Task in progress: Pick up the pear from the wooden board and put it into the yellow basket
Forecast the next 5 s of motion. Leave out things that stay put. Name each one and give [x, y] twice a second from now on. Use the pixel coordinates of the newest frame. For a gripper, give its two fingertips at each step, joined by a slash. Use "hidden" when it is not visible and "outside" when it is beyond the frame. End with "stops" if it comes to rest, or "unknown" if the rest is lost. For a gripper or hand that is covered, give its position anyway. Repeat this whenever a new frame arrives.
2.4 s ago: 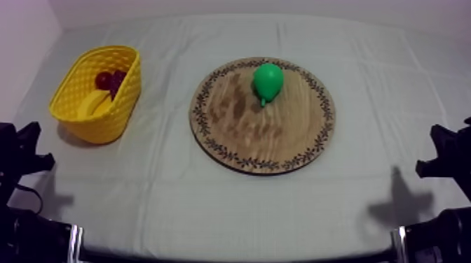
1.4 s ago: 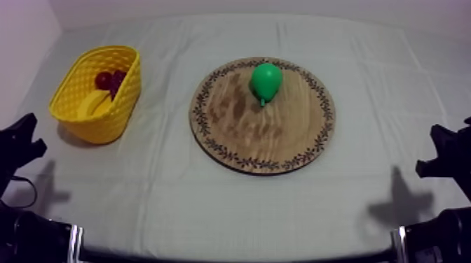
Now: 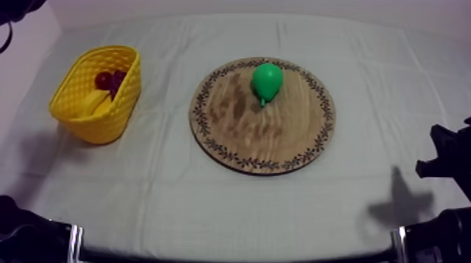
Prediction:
robot's left gripper: outside outside outside outside outside [218, 7]/outside [221, 30]/[274, 27] [234, 61]/[283, 60] [238, 77]/[283, 79] [237, 86]/[281, 89] [248, 83]/[277, 86]

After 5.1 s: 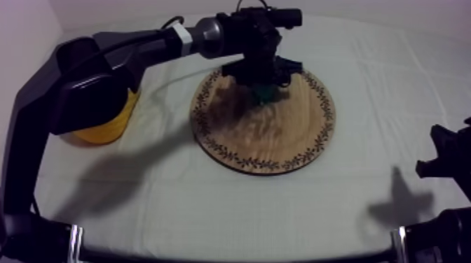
green pear: [266, 83] [252, 54] [170, 44] [89, 34] [79, 72] [89, 94] [105, 112] stops
robot's left gripper: [248, 82]/[277, 86] [235, 54]/[265, 57] [158, 30]/[190, 32] [82, 37]/[109, 37] [71, 83]/[97, 84] [65, 84]/[103, 83] [64, 73]/[109, 68] [65, 37]/[78, 35] [33, 43]/[33, 43] [31, 103]/[31, 103] [37, 118]/[37, 118]

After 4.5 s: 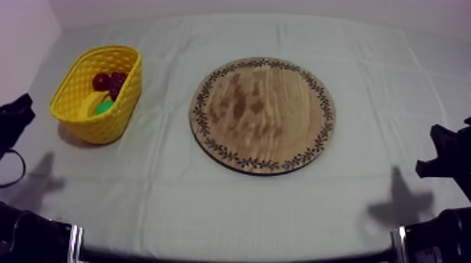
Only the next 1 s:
robot's left gripper: [31, 103]/[31, 103] [37, 118]/[37, 118] [33, 113]/[33, 113]

